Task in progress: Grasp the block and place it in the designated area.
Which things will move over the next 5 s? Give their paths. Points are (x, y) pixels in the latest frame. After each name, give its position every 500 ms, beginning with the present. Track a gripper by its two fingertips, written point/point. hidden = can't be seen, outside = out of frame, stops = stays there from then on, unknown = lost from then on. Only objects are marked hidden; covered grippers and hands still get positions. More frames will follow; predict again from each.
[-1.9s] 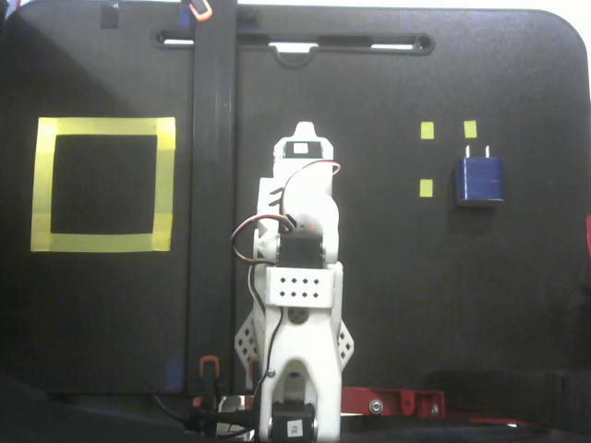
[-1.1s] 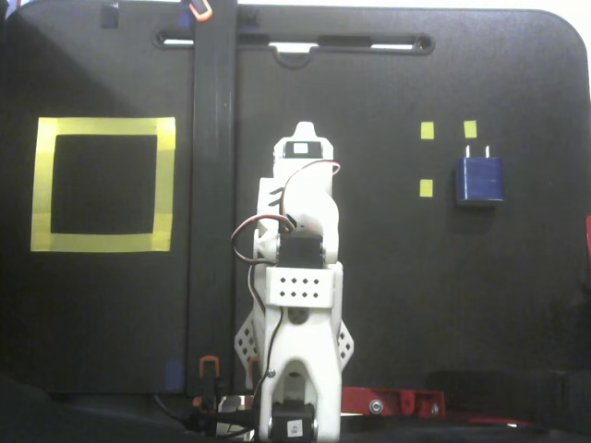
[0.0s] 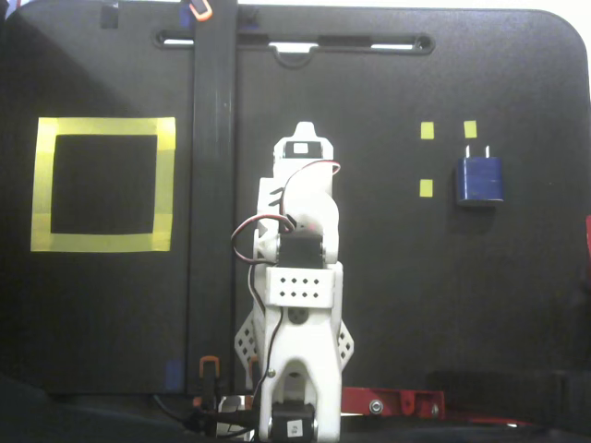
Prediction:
white robot gripper: (305, 124)/(305, 129) (319, 125)/(319, 130) (395, 150)/(392, 155) (423, 174)/(419, 178) (440, 187)/(436, 191) (468, 164)/(464, 169) (485, 154)/(481, 159) (489, 152)/(485, 157) (484, 155)/(488, 157) (477, 156)/(483, 158) (471, 157)/(478, 159)

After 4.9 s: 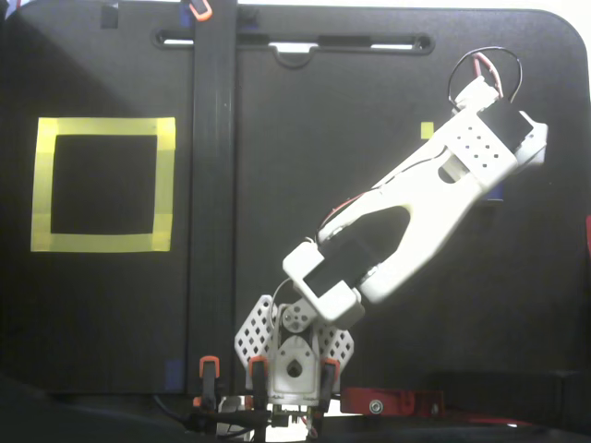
white robot gripper: (471, 157)/(477, 159) (469, 158)/(479, 160) (465, 159)/(482, 160) (453, 160)/(491, 160) (445, 166)/(497, 166) (442, 174)/(499, 174) (441, 179)/(500, 179) (441, 182)/(501, 182) (443, 183)/(501, 183) (453, 182)/(501, 182) (458, 182)/(501, 182)

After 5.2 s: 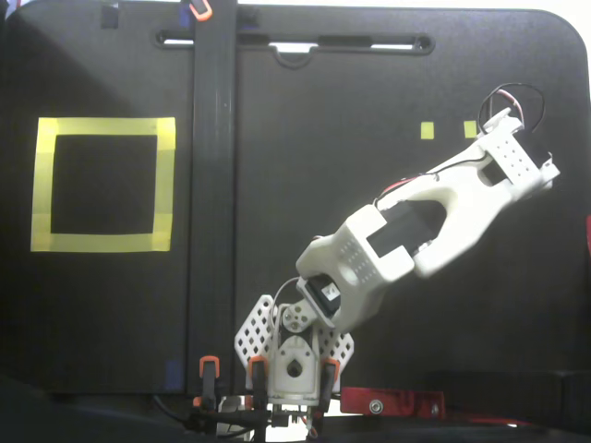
blue plug charger block: hidden hidden (478, 162) (476, 163) (434, 126) (334, 96) (249, 100) (169, 126) (151, 145) (132, 164) (117, 179)
white robot gripper: (458, 182)/(501, 182) (465, 177)/(510, 177) (456, 162)/(501, 164) (452, 164)/(499, 166) (412, 134)/(456, 122) (317, 112)/(350, 81) (236, 120)/(261, 82) (150, 140)/(188, 114) (131, 154)/(171, 137) (111, 169)/(154, 161) (94, 182)/(140, 180)

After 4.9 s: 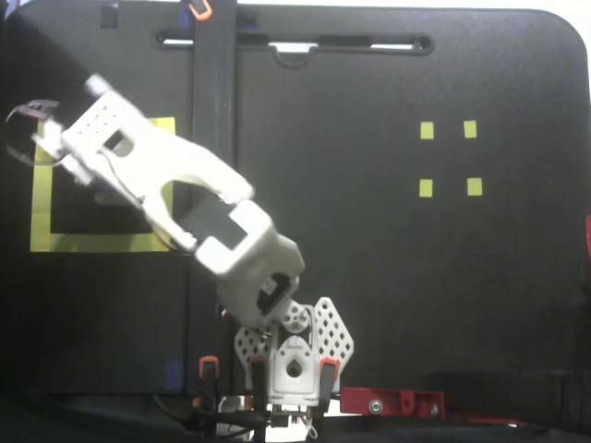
white robot gripper: (95, 181)/(140, 180) (90, 185)/(141, 181) (85, 189)/(142, 182) (79, 190)/(142, 181) (72, 182)/(138, 170) (65, 174)/(135, 160) (72, 167)/(133, 154) (100, 161)/(135, 153) (128, 155)/(136, 152) (126, 153)/(132, 154) (129, 149)/(134, 153)

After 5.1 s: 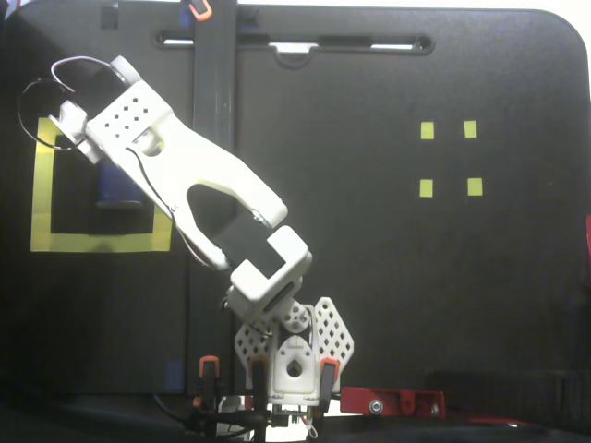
white robot gripper: (130, 148)/(135, 152) (203, 83)/(206, 89) (272, 67)/(273, 73) (314, 55)/(314, 61) (311, 50)/(311, 57) (305, 49)/(305, 55) (302, 82)/(302, 88) (300, 110)/(300, 116) (299, 121)/(299, 127) (299, 122)/(299, 127) (307, 123)/(307, 128)

